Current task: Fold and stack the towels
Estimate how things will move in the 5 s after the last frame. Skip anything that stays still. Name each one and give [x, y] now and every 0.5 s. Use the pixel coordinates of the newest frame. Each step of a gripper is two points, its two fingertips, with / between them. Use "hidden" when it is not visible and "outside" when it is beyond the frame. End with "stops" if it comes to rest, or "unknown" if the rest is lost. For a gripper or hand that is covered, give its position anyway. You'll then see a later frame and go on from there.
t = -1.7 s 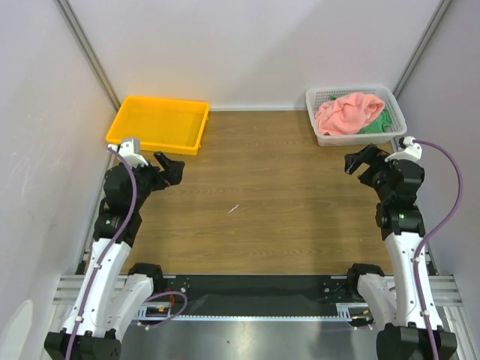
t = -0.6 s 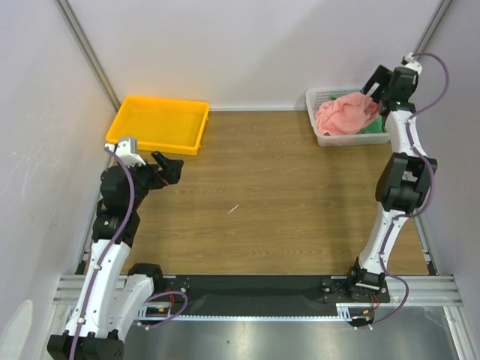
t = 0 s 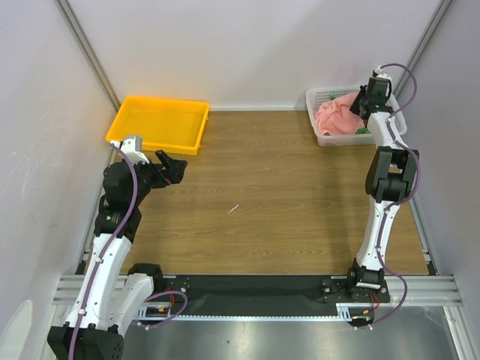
pink towel: [345, 114] [338, 78] [310, 115] [272, 208] [273, 209] [273, 209] [273, 209] [274, 207] [265, 206] [251, 210] [253, 211]
robot's left gripper: [163, 165]/[185, 161] [176, 163]/[197, 162] [166, 155]/[190, 158] [175, 177]/[196, 178] [205, 193]/[226, 190] [236, 206]/[255, 212] [242, 205]/[254, 209] [238, 211]/[238, 211] [203, 180]/[203, 180] [189, 186]/[189, 186] [190, 191]/[190, 191]
robot's right gripper: [355, 107]/[355, 107] [352, 47]/[352, 47] [323, 95]/[323, 95] [279, 191]/[279, 191] [302, 163]/[326, 169] [312, 185]/[334, 193] [298, 187]/[319, 194] [301, 191]/[301, 191] [315, 187]/[315, 187] [278, 220]/[295, 221] [299, 164]/[320, 172]

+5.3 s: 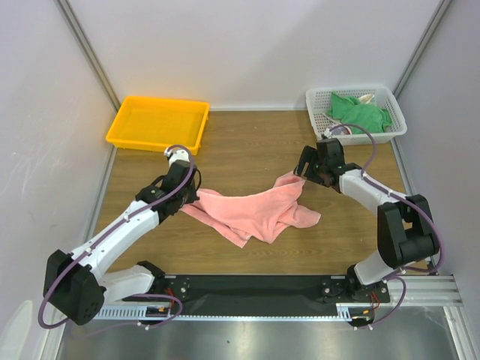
pink towel: [253, 211] [251, 208] [246, 201] [246, 163] [269, 185] [274, 194] [275, 198] [276, 201] stops
robot's left gripper: [190, 192]/[190, 192] [190, 192]/[190, 192] [184, 183]/[184, 183] [158, 143]/[158, 143] [167, 151]/[167, 151] [174, 168]/[174, 168] [198, 176]/[198, 176] [198, 167]/[213, 170] [194, 182]/[218, 188] [200, 196]/[219, 202] [195, 187]/[209, 191]
robot's right gripper: [295, 171]/[314, 178] [295, 176]/[307, 180] [313, 163]/[313, 163] [349, 128]/[349, 128] [370, 141]/[370, 141] [378, 160]/[378, 160] [358, 171]/[358, 171] [350, 159]/[350, 159] stops

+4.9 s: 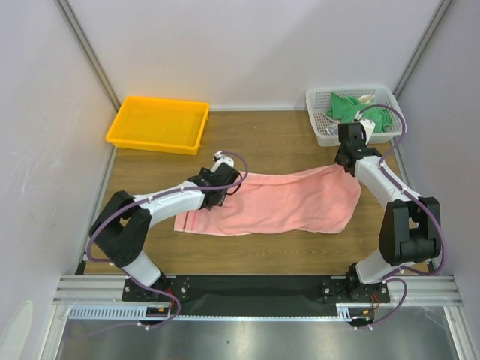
pink towel: [276, 202] [271, 202] [265, 201] [258, 196] [251, 177] [257, 181] [265, 221] [259, 214] [259, 208] [258, 202] [258, 202]
robot's left gripper: [199, 191]/[213, 196] [197, 178]/[204, 179] [179, 183]/[179, 183] [165, 183]/[165, 183] [151, 161]/[151, 161] [129, 170]/[129, 170] [156, 191]/[156, 191] [163, 196]/[163, 196] [158, 178]/[170, 172] [164, 186]/[186, 176] [183, 205]/[192, 201]
robot's right gripper: [348, 160]/[348, 160] [346, 162]/[346, 162] [349, 161]/[349, 161] [343, 151]/[343, 151] [362, 128]/[362, 128] [403, 145]/[403, 145] [372, 176]/[372, 176] [347, 179]/[347, 179] [331, 155]/[351, 159] [327, 179]/[350, 188] [328, 196]/[334, 199]

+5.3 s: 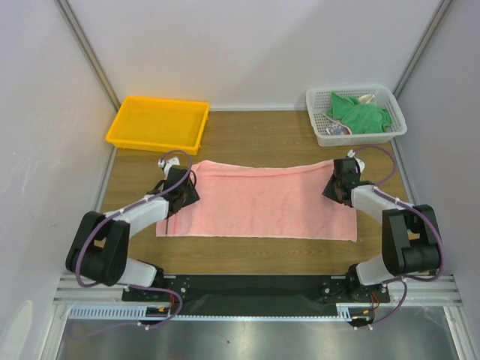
pink towel: [258, 202] [258, 201] [257, 215] [257, 222] [257, 222] [257, 222] [256, 221] [255, 220] [255, 216] stops
robot's left gripper: [189, 198]/[196, 195] [192, 200]/[199, 198] [188, 214]/[195, 211] [178, 189]/[197, 181] [179, 202]/[191, 190] [183, 198]/[189, 190] [180, 191]/[180, 191] [176, 174]/[176, 174] [169, 176]/[169, 176] [158, 170]/[168, 154] [162, 180]/[179, 165]
robot's right gripper: [327, 192]/[332, 195] [325, 189]/[329, 191] [328, 208]/[333, 211] [332, 193]/[343, 201] [331, 184]/[342, 191] [332, 184]/[342, 191] [332, 184]/[342, 191] [331, 186]/[341, 192] [326, 177]/[336, 183] [329, 175]/[339, 180] [337, 178]/[342, 182]

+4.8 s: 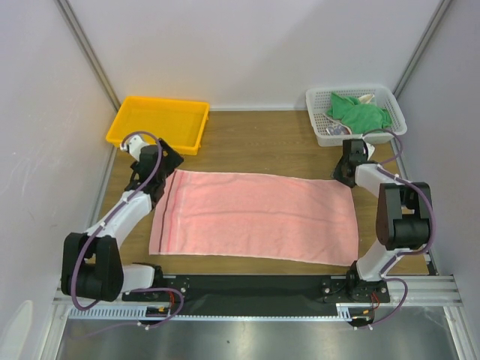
robot's left gripper: [160, 168]/[176, 154] [166, 189]/[183, 175] [166, 195]/[184, 181] [172, 176]/[189, 164] [174, 172]/[188, 159] [170, 168]/[185, 154] [176, 180]/[197, 170] [212, 200]/[235, 203] [231, 210]/[253, 221] [225, 228]/[248, 231] [214, 234]/[237, 234]
robot's right gripper: [337, 177]/[344, 181] [339, 178]/[342, 181] [342, 170]/[345, 172] [336, 157]/[351, 166] [334, 178]/[351, 189] [337, 182]/[354, 193] [335, 187]/[355, 203] [306, 185]/[327, 196] [283, 157]/[302, 162] [256, 165]/[272, 165] [258, 170]/[271, 169]

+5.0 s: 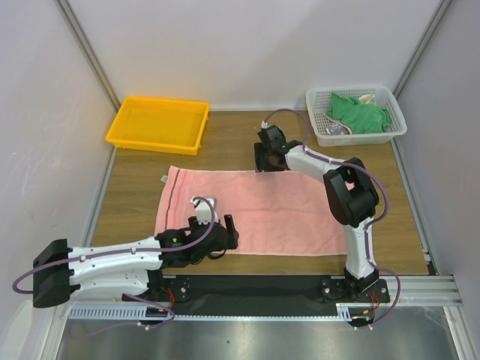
pink towel: [257, 212] [257, 212] [257, 212] [257, 212] [257, 212] [257, 212] [257, 212] [257, 212] [254, 207] [251, 201] [250, 188]
robot's left gripper: [214, 235]/[237, 234] [212, 237]/[235, 237] [215, 237]/[239, 238] [248, 243]/[273, 247] [248, 246]/[266, 248] [254, 248]/[269, 249] [253, 250]/[265, 250] [254, 248]/[259, 249] [253, 241]/[253, 241] [256, 223]/[256, 223] [250, 205]/[250, 205]
robot's right gripper: [258, 170]/[271, 169] [255, 171]/[265, 170] [259, 171]/[262, 171] [260, 170]/[262, 170] [258, 170]/[260, 170] [258, 170]/[260, 169] [258, 170]/[259, 169] [258, 168]/[258, 168] [257, 164]/[257, 164] [250, 132]/[250, 132] [250, 105]/[250, 105]

